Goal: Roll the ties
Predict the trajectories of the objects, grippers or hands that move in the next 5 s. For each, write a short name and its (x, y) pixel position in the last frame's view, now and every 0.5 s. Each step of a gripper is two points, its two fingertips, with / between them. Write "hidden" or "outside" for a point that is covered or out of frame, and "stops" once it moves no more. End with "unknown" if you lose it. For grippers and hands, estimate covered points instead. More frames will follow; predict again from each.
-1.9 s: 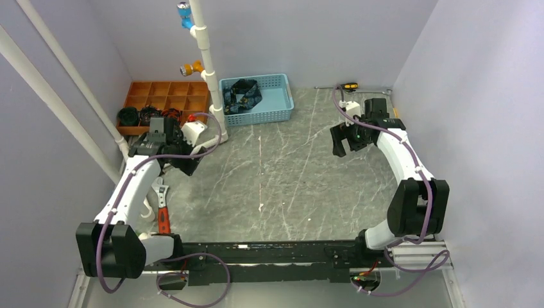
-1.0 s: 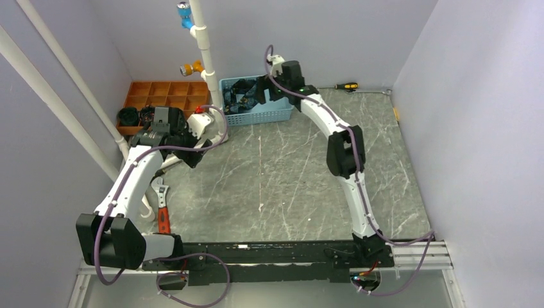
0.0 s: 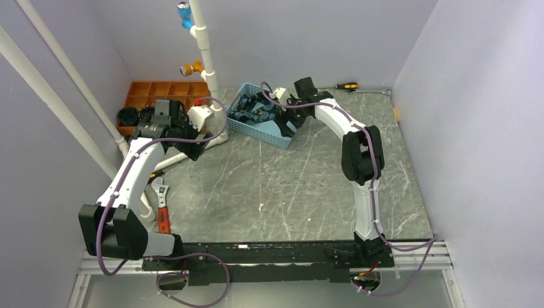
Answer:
dark blue floral tie: (252, 110) (251, 111) (250, 111) (256, 98) (273, 73) (269, 97) (250, 155) (277, 147) (287, 152) (306, 156) (304, 159)
light blue plastic basket: (265, 115) (266, 116) (267, 117) (267, 117) (267, 117) (266, 116) (268, 109) (277, 96) stops
robot's left gripper: (183, 137)/(202, 152) (184, 135)/(202, 151) (182, 135)/(201, 150) (181, 134)/(200, 150) (184, 130)/(203, 145) (184, 130)/(204, 143) (181, 130)/(201, 143) (197, 144)/(212, 161) (232, 163)/(233, 187) (244, 172)/(243, 176) (248, 162)/(248, 162)
robot's right gripper: (282, 136)/(292, 121) (255, 125)/(266, 109) (250, 126)/(254, 112) (255, 102)/(256, 102) (286, 29)/(286, 29) (256, 55)/(256, 54) (253, 137)/(253, 137) (297, 114)/(298, 114) (313, 134)/(313, 134) (320, 137)/(321, 137) (338, 152)/(339, 151)

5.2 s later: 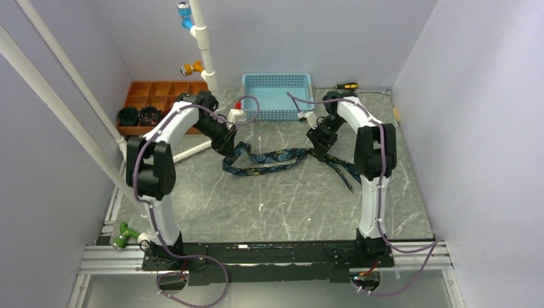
dark blue floral tie: (293, 160) (293, 161) (293, 161) (293, 160) (294, 159) (295, 164) (298, 175) (301, 176) (305, 173) stops
robot's left gripper: (236, 157)/(236, 158) (213, 151)/(220, 167) (220, 172)/(220, 185) (218, 170)/(219, 179) (218, 167)/(219, 180) (217, 175)/(217, 175) (209, 180)/(209, 180) (214, 170)/(214, 172) (212, 154)/(214, 169) (237, 149)/(238, 164) (238, 161)/(238, 167)
robot's right gripper: (319, 159)/(323, 154) (335, 171)/(346, 159) (338, 178)/(351, 165) (342, 174)/(357, 158) (331, 166)/(343, 149) (342, 174)/(343, 173) (361, 196)/(361, 195) (353, 187)/(353, 183) (361, 173)/(367, 161) (335, 165)/(343, 159) (339, 182)/(347, 178)

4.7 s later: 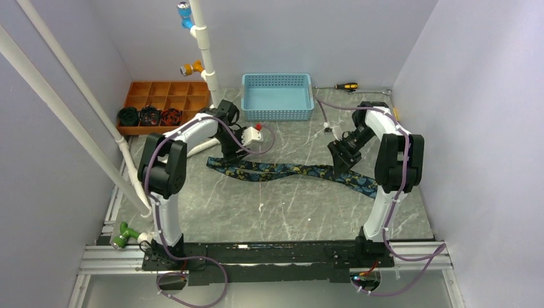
dark blue floral tie: (304, 172) (304, 172) (309, 171) (309, 172) (309, 172) (309, 172) (312, 173) (317, 170) stops
robot's left gripper: (238, 151)/(239, 164) (239, 163)/(239, 163) (235, 163)/(235, 163) (228, 163)/(228, 168) (228, 133)/(234, 153) (240, 143)/(245, 163) (262, 159)/(262, 180) (260, 161)/(260, 172) (238, 141)/(244, 161) (228, 145)/(237, 161) (228, 152)/(232, 170)
robot's right gripper: (335, 177)/(343, 173) (342, 182)/(349, 179) (346, 184)/(352, 181) (350, 177)/(356, 172) (354, 169)/(365, 157) (362, 184)/(374, 175) (376, 192)/(383, 187) (377, 176)/(388, 162) (329, 166)/(331, 148) (318, 179)/(316, 161) (317, 172)/(316, 162)

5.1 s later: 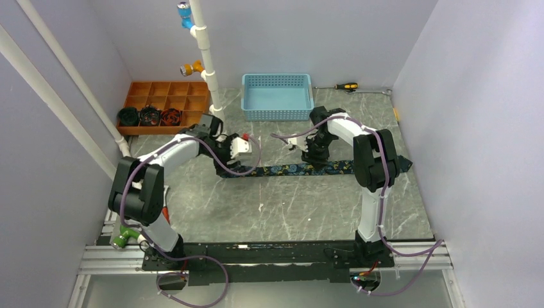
robot's left gripper: (234, 155)/(235, 173) (233, 163)/(232, 184) (231, 138)/(242, 155) (216, 106)/(233, 120) (208, 104)/(227, 114) (205, 108)/(224, 119) (202, 114)/(223, 124) (197, 118)/(219, 128) (197, 118)/(218, 128) (198, 118)/(219, 129) (198, 122)/(219, 133)
robot's right gripper: (317, 171)/(316, 163) (317, 179)/(316, 163) (311, 133)/(324, 119) (260, 139)/(270, 142) (213, 156)/(223, 163) (204, 160)/(213, 169) (206, 164)/(215, 175) (204, 166)/(216, 176) (201, 166)/(214, 176) (204, 170)/(218, 179) (209, 169)/(222, 179)

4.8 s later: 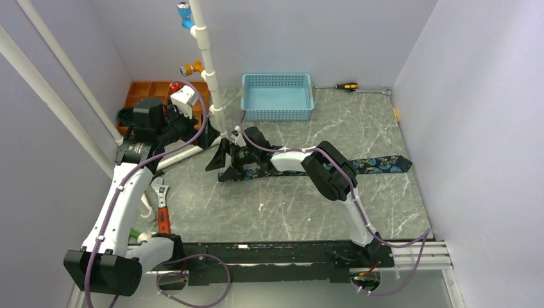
dark blue floral tie: (319, 168) (319, 168) (319, 168) (319, 168) (319, 168) (319, 168) (319, 168) (321, 169) (335, 172) (347, 174) (347, 174)
robot's left gripper: (198, 121)/(219, 132) (200, 126)/(220, 137) (222, 149)/(234, 156) (232, 170)/(239, 168) (234, 172)/(239, 167) (235, 170)/(240, 165) (254, 161)/(259, 179) (256, 169)/(257, 187) (273, 169)/(274, 184) (279, 164)/(280, 182) (250, 145)/(261, 157)
robot's right gripper: (207, 169)/(220, 178) (208, 169)/(221, 178) (240, 142)/(252, 150) (280, 140)/(293, 148) (291, 140)/(304, 147) (311, 142)/(325, 146) (353, 156)/(367, 152) (368, 168)/(381, 164) (386, 173)/(399, 168) (400, 176)/(415, 171) (391, 158)/(406, 155)

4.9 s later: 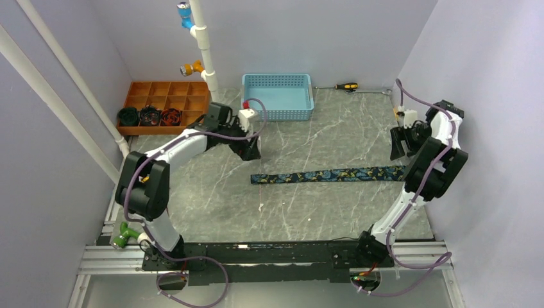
robot's left gripper: (250, 145)/(261, 157) (242, 179)/(248, 179) (247, 176)/(253, 176) (247, 180)/(252, 179) (258, 179)/(258, 179) (266, 172)/(266, 172) (274, 172)/(274, 172) (280, 175)/(280, 175) (285, 175)/(285, 175) (283, 173)/(285, 172) (269, 160)/(275, 174)
robot's right gripper: (391, 159)/(406, 156) (328, 148)/(333, 146) (284, 165)/(285, 165) (271, 178)/(271, 178) (272, 182)/(272, 182) (275, 180)/(275, 180) (287, 170)/(293, 170) (284, 174)/(290, 176) (284, 177)/(289, 179) (289, 180)/(289, 180) (289, 179)/(289, 179)

